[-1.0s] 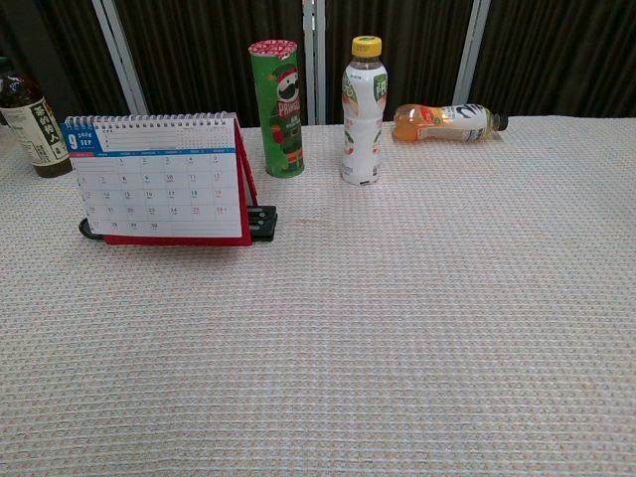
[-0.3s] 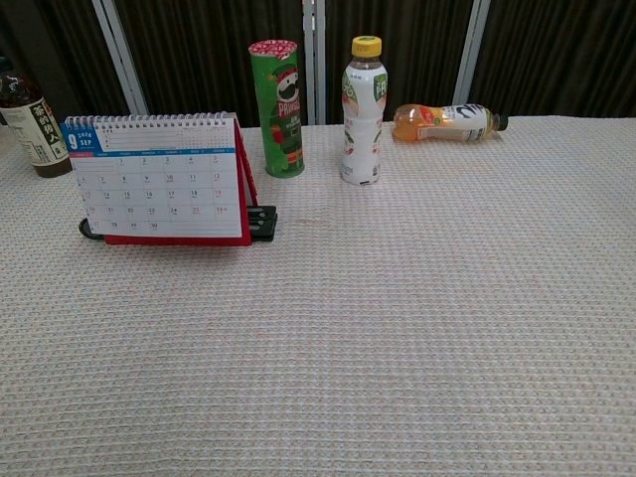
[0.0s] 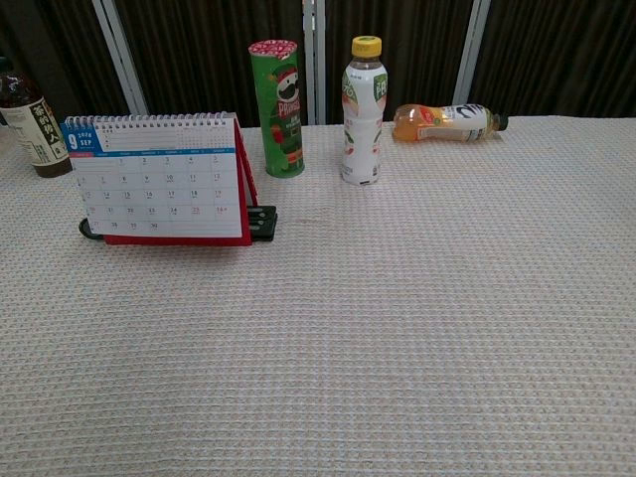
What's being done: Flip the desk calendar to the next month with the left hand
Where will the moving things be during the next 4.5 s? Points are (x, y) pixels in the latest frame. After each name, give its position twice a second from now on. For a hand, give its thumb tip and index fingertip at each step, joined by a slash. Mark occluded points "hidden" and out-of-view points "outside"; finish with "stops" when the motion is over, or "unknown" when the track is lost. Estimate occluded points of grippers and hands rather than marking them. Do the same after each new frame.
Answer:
desk calendar: (162, 180) (162, 180) (162, 180) (164, 179) (181, 177) (182, 173) (180, 169) (179, 168) (179, 175) (179, 178)
left robot hand: outside (3, 272)/(42, 192) (49, 295)/(86, 222) (91, 278)/(125, 214) (124, 249)/(160, 212) (124, 205)/(158, 175) (109, 141)/(122, 58) (97, 169)/(119, 71) (98, 206)/(131, 113) (96, 211)/(132, 120)

